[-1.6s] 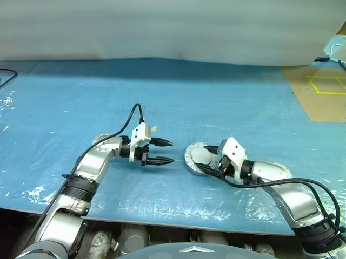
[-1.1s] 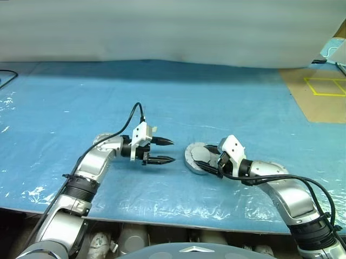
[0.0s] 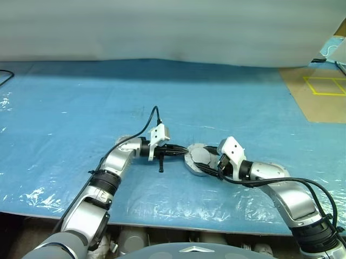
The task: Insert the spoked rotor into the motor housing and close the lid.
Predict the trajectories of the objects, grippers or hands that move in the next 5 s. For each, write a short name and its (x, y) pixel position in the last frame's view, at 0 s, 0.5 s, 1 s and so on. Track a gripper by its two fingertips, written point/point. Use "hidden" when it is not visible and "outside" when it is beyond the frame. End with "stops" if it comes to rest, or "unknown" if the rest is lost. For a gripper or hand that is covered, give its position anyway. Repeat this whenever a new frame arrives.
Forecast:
round silver lid: (201, 156) (202, 156) (203, 156) (208, 158) (208, 157) (209, 158) (208, 156) (207, 154) (205, 152) stops
round silver motor housing: (201, 160) (202, 160) (203, 159) (207, 161) (207, 160) (209, 161) (208, 159) (206, 158) (204, 156) stops
left gripper: (189, 151)/(188, 152) (189, 150)/(188, 151) (189, 148)/(188, 150) (188, 150)/(187, 151) (185, 147)/(183, 148) (172, 153)/(171, 154) (174, 154)/(173, 155) (175, 154)/(174, 155) (176, 154)/(175, 155) (181, 149)/(179, 150) (189, 151)/(187, 152)
right gripper: (194, 162)/(203, 147) (195, 156)/(206, 142) (196, 150)/(210, 137) (198, 142)/(215, 131) (232, 150)/(236, 156) (204, 158)/(219, 139) (201, 160)/(214, 142) (199, 158)/(210, 142) (196, 155)/(207, 142) (194, 156)/(205, 142) (193, 155)/(204, 142)

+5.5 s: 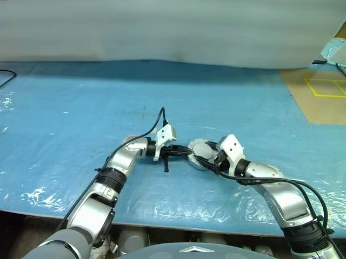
round silver lid: (203, 152) (204, 154) (205, 154) (205, 154) (204, 153) (202, 152) (200, 151) (195, 147) (189, 132) (186, 115) (182, 99)
round silver motor housing: (203, 155) (204, 157) (205, 157) (205, 157) (204, 157) (202, 156) (200, 154) (195, 150) (189, 135) (186, 119) (182, 102)
left gripper: (193, 151)/(191, 152) (195, 150)/(193, 151) (194, 149)/(192, 150) (194, 149)/(192, 150) (193, 149)/(191, 150) (192, 149)/(190, 150) (188, 145)/(187, 146) (171, 117)/(169, 119) (166, 104)/(163, 111) (168, 100)/(166, 111) (171, 96)/(170, 111)
right gripper: (194, 155)/(204, 142) (194, 155)/(208, 141) (199, 143)/(213, 134) (220, 146)/(224, 153) (210, 155)/(213, 163) (209, 154)/(212, 162) (208, 150)/(210, 158) (203, 143)/(205, 153) (198, 127)/(200, 139) (195, 110)/(196, 123) (192, 92)/(193, 107)

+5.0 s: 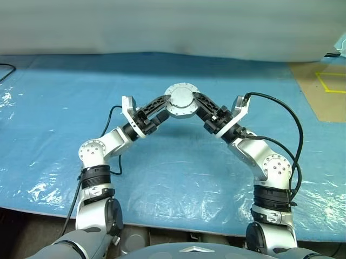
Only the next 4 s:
round silver lid: (182, 99) (181, 100) (180, 103) (161, 102) (138, 101) (118, 100) (107, 105) hidden hidden
round silver motor housing: (182, 102) (181, 104) (180, 105) (161, 105) (139, 104) (119, 103) (108, 108) hidden hidden
left gripper: (171, 96)/(170, 111) (179, 94)/(176, 109) (185, 97)/(181, 108) (166, 97)/(163, 107) (142, 96)/(140, 106) (123, 96)/(121, 105) (77, 112)/(73, 122) (90, 109)/(83, 114) (137, 98)/(124, 95)
right gripper: (192, 92)/(193, 107) (191, 94)/(192, 108) (190, 96)/(191, 110) (195, 98)/(201, 107) (201, 101)/(214, 103) (205, 108)/(224, 103) (202, 111)/(221, 105) (201, 115)/(219, 108) (201, 120)/(219, 111)

